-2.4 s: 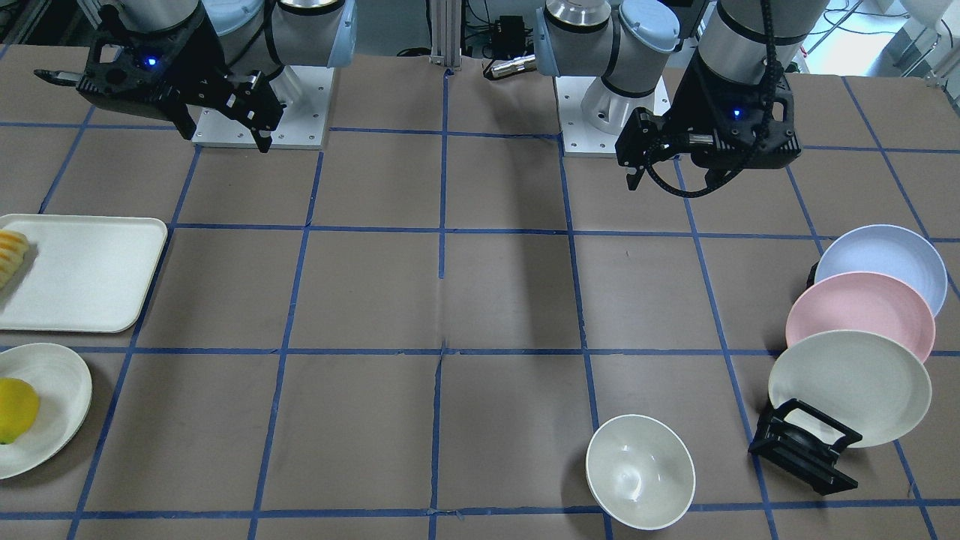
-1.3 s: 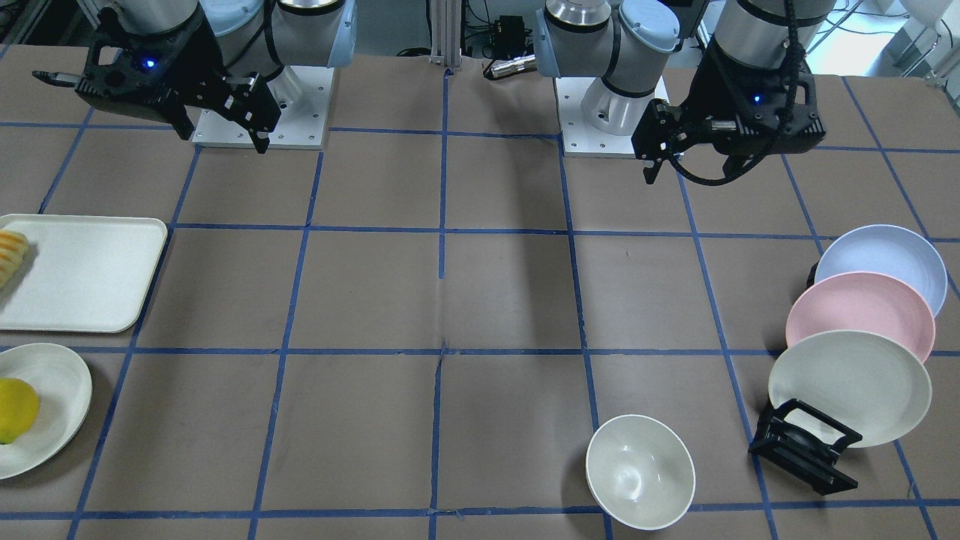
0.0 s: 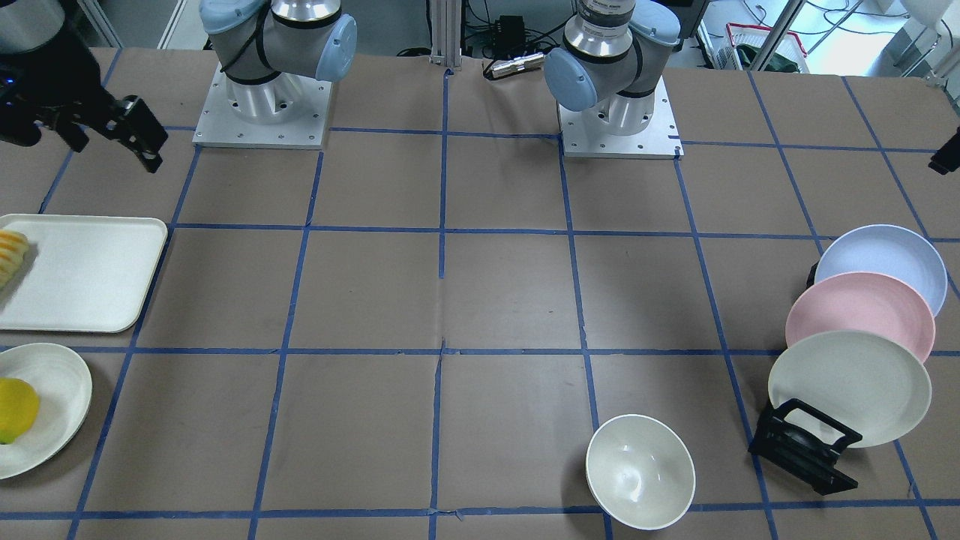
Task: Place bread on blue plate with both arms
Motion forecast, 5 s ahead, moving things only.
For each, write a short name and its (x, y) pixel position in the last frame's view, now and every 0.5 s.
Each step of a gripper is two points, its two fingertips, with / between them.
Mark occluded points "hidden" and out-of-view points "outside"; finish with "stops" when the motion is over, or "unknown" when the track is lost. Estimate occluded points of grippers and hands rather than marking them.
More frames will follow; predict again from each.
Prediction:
blue plate: (881, 273) (881, 273) (881, 273) (881, 273) (881, 273) (882, 273) (887, 272) (899, 270) (929, 229) (930, 203) (826, 238)
ridged yellow bread: (3, 260) (3, 260) (3, 260) (3, 260) (3, 260) (3, 260) (3, 259) (3, 257) (1, 237) (14, 222) (76, 228)
robot's left gripper: outside/(935, 168) outside/(957, 218) (942, 202)/(921, 242) (929, 204)/(910, 237) (921, 212)/(904, 244) (910, 230)/(902, 245) (915, 235)/(915, 235) (928, 230)/(928, 230) outside outside (927, 179)/(927, 179)
robot's right gripper: (155, 168)/(86, 148) (44, 191)/outside outside outside outside outside (1, 281)/outside outside outside outside (46, 237)/(39, 236)

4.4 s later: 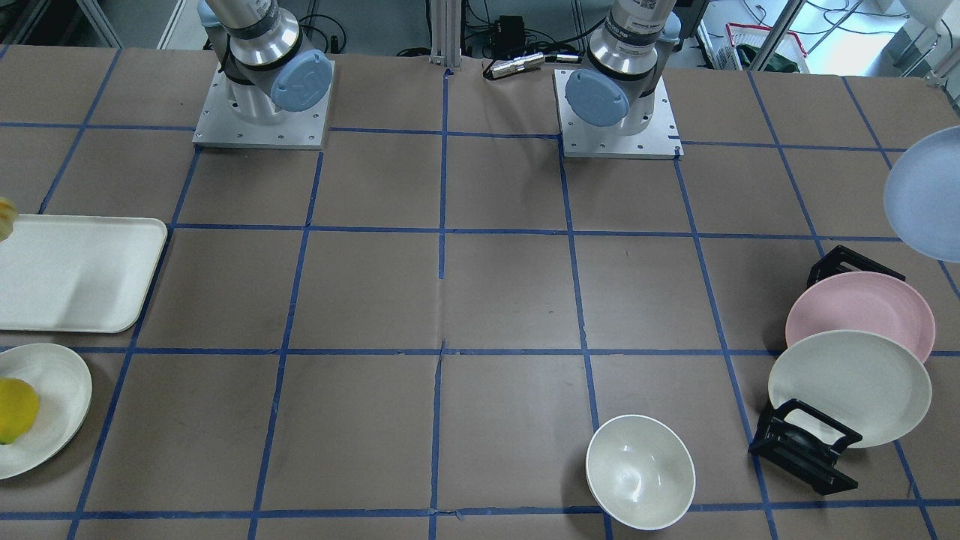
blue plate: (954, 195) (849, 230) (745, 265) (610, 309) (501, 342) (472, 345) (444, 348) (429, 349) stops
ridged yellow bread: (0, 220) (62, 226) (123, 232) (171, 230) (202, 229) (211, 237) (219, 245) (264, 272) (348, 320) (399, 343) (419, 342)
robot's left gripper: outside (946, 164)/(946, 164) (829, 232)/(829, 232) (667, 302)/(667, 302) (546, 336)/(546, 336) (496, 337)/(496, 337) (496, 344)/(486, 344) (536, 354)/(488, 358) (586, 292)/(529, 303) (628, 201)/(563, 209) (657, 192)/(586, 189)
robot's right gripper: outside (26, 236)/(18, 235) (121, 241)/(114, 240) (189, 229)/(182, 228) (206, 229)/(199, 228) (209, 230)/(201, 229) (217, 233)/(209, 233) (261, 274)/(253, 273) (350, 324)/(343, 322) (415, 341)/(408, 340) (433, 348)/(427, 346)

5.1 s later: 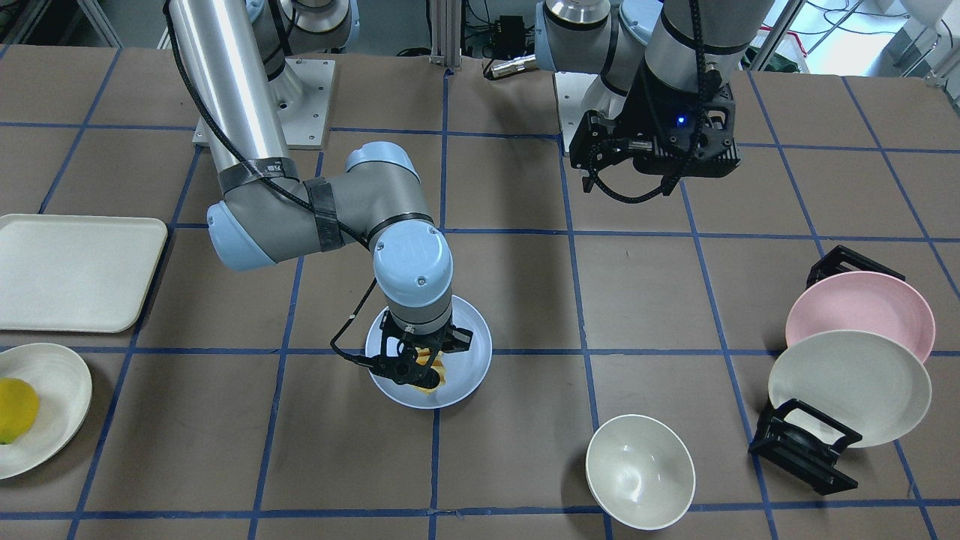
robot's left gripper: (659, 191)/(588, 188) (663, 193)/(592, 189) (667, 199)/(595, 196) (667, 200)/(596, 197) (670, 202)/(597, 199) (675, 210)/(601, 208) stops
robot's right gripper: (432, 347)/(426, 345) (434, 345)/(421, 341) (452, 349)/(403, 336) (424, 356)/(368, 338) (304, 287)/(237, 272) (228, 197)/(154, 185) (250, 185)/(175, 175) (263, 186)/(190, 177) stops

